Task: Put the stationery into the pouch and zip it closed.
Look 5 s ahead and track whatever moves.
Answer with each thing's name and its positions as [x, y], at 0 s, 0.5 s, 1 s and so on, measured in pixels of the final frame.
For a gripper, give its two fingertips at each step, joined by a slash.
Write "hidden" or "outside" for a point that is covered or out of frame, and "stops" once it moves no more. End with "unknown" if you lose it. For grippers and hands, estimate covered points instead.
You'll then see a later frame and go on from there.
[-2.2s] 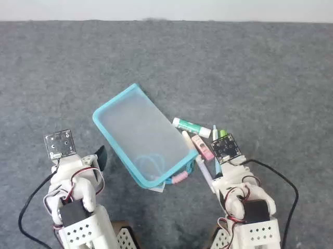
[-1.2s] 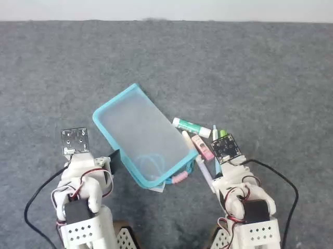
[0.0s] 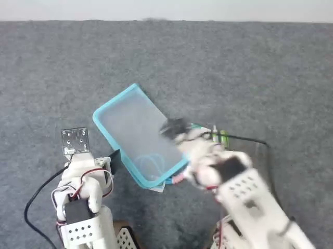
translucent pouch with blue trim: [145, 136] [144, 135] [135, 125] [128, 118] [128, 118] [128, 118] [128, 117] [137, 118] [147, 122] [151, 119] [144, 115]
left gripper: [87, 149]/[120, 149] [87, 149]/[120, 149] [87, 149]/[120, 149] [87, 149]/[120, 149] [86, 149]/[119, 149] [85, 149]/[117, 148] [84, 149]/[115, 147] [86, 149]/[108, 149] [86, 136]/[112, 135] [98, 126]/[130, 127] [110, 124]/[142, 127]
right gripper: [186, 169]/[195, 158] [170, 176]/[182, 163] [170, 155]/[182, 145] [175, 138]/[186, 131] [179, 140]/[189, 135] [185, 139]/[192, 134] [190, 137]/[195, 134] [201, 128]/[205, 126] [211, 132]/[215, 129] [211, 130]/[215, 127] [200, 129]/[203, 126]

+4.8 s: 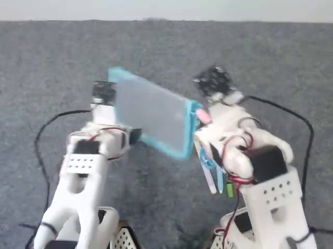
translucent pouch with blue trim: [152, 114] [131, 116] [130, 127] [133, 126] [125, 114] [132, 117] [132, 117] [132, 117] [132, 117] [130, 116] [128, 115]
left gripper: [111, 125]/[142, 129] [109, 122]/[141, 126] [93, 124]/[129, 125] [91, 127]/[127, 131] [101, 129]/[137, 136] [96, 127]/[130, 129] [96, 127]/[130, 129] [96, 127]/[130, 130] [97, 128]/[130, 131] stops
right gripper: [209, 123]/[212, 120] [186, 138]/[189, 134] [178, 157]/[181, 153] [178, 151]/[181, 148] [179, 129]/[185, 125] [192, 146]/[204, 139] [185, 150]/[198, 142] [180, 148]/[193, 140] [175, 146]/[188, 139] [178, 146]/[190, 140] [186, 144]/[195, 139]

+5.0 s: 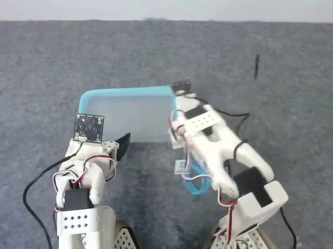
translucent pouch with blue trim: [128, 115] [131, 114] [130, 114] [130, 114] [131, 115] [128, 117] [123, 119] [118, 121] [136, 114] [173, 110] [181, 113]
left gripper: [97, 129]/[131, 133] [100, 128]/[133, 132] [100, 128]/[134, 132] [100, 128]/[134, 132] [101, 129]/[134, 133] [105, 132]/[138, 138] [111, 136]/[144, 145] [117, 140]/[150, 152] [113, 137]/[146, 146] [103, 131]/[136, 137] [119, 139]/[153, 150]
right gripper: [186, 144]/[195, 139] [194, 139]/[201, 135] [189, 138]/[196, 134] [192, 138]/[198, 135] [193, 140]/[198, 137] [186, 143]/[190, 140] [175, 146]/[179, 143] [164, 149]/[167, 146] [165, 148]/[168, 144] [178, 147]/[181, 143] [177, 140]/[180, 136]

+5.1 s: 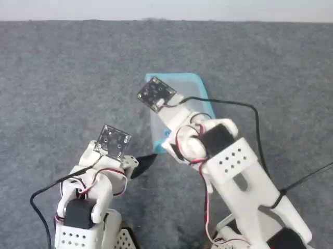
translucent pouch with blue trim: [181, 113] [176, 115] [178, 118] [186, 119] [198, 119] [163, 119] [130, 100] [129, 98] stops
green and white glue stick: hidden [194, 118] [194, 118] [194, 118] [194, 118] [186, 114] [167, 101] stops
left gripper: [124, 141]/[158, 154] [116, 135]/[152, 144] [115, 129]/[147, 146] [118, 125]/[138, 138] [124, 125]/[127, 123] [99, 118]/[120, 121] [81, 119]/[93, 117] [69, 123]/[81, 119] [15, 133]/[25, 131] outside outside
right gripper: [175, 138]/[178, 134] [163, 152]/[166, 148] [163, 162]/[166, 159] [162, 170]/[164, 166] [159, 175]/[161, 171] [172, 160]/[175, 156] [187, 145]/[193, 139] [170, 156]/[180, 144] [130, 162]/[138, 149] [124, 164]/[131, 152] [119, 166]/[125, 155]

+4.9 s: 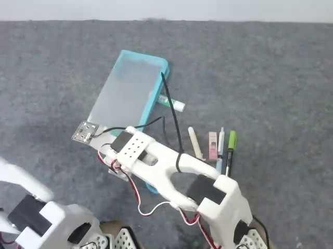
translucent pouch with blue trim: [127, 97] [128, 97] [127, 97] [132, 98] [140, 101] [148, 104] [152, 105] [152, 105] [151, 105] stops
left gripper: outside outside outside outside outside [117, 131]/[133, 137] [120, 129]/[136, 135] [123, 127]/[139, 132] [121, 127]/[132, 131] [118, 127]/[124, 129] [116, 128]/[121, 128]
right gripper: [119, 166]/[125, 155] [118, 166]/[123, 158] [120, 162]/[123, 156] [133, 154]/[136, 150] [153, 147]/[156, 143] [173, 139]/[177, 136] [183, 140]/[186, 137] [185, 146]/[188, 143] [184, 147]/[187, 144] [183, 148]/[187, 145] [185, 145]/[189, 142]

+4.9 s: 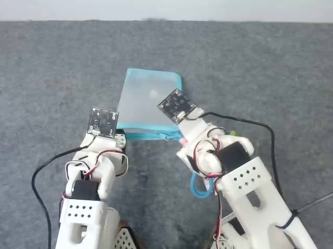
translucent pouch with blue trim: [150, 105] [149, 104] [146, 104] [143, 105] [141, 106] stops
green and black marker: [229, 164] [229, 164] [229, 164] [229, 164] [229, 164] [229, 164] [229, 161] [230, 149] [232, 138] [233, 133] [234, 134]
left gripper: [117, 128]/[121, 128] [116, 127]/[120, 128] [114, 127]/[118, 127] [110, 127]/[114, 128] [109, 128]/[113, 129] [108, 128]/[113, 129] stops
right gripper: [185, 146]/[188, 143] [188, 142]/[192, 139] [192, 139]/[196, 136] [192, 146]/[196, 141] [203, 153]/[212, 148] [227, 150]/[241, 146] [222, 157]/[235, 152] [226, 147]/[235, 144] [230, 138]/[236, 136] [231, 135]/[237, 133] [232, 135]/[237, 134]

